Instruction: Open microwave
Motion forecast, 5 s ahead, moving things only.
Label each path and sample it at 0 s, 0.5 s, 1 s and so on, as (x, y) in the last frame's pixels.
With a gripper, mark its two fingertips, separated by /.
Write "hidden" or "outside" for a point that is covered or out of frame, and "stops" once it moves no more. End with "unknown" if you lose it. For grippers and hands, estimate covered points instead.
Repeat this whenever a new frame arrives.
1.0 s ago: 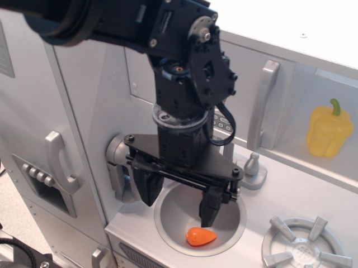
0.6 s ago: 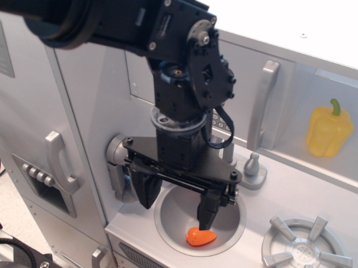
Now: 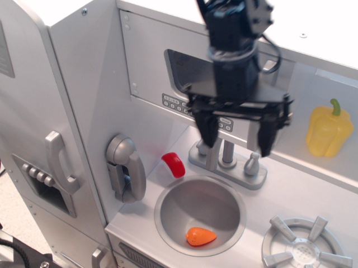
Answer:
white microwave door: (200, 79) (200, 79) (200, 79) (200, 80) (199, 81) (191, 92) (186, 97) (186, 97) (186, 97) (183, 98) (171, 104)
black robot gripper: (210, 147)/(265, 156) (223, 131)/(277, 141) (236, 116)/(290, 126) (242, 114)/(279, 121) (248, 113)/(268, 117) (217, 133)/(238, 140) (166, 157)/(214, 173) (232, 187)/(291, 209) (319, 169)/(357, 184) (278, 126)/(337, 136) (214, 110)/(262, 120)

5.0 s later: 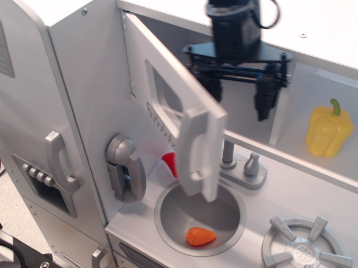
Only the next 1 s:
white microwave door: (171, 104) (99, 113) (70, 105)
black robot gripper: (214, 110)/(262, 120) (119, 128)/(162, 140) (55, 143)/(93, 160)

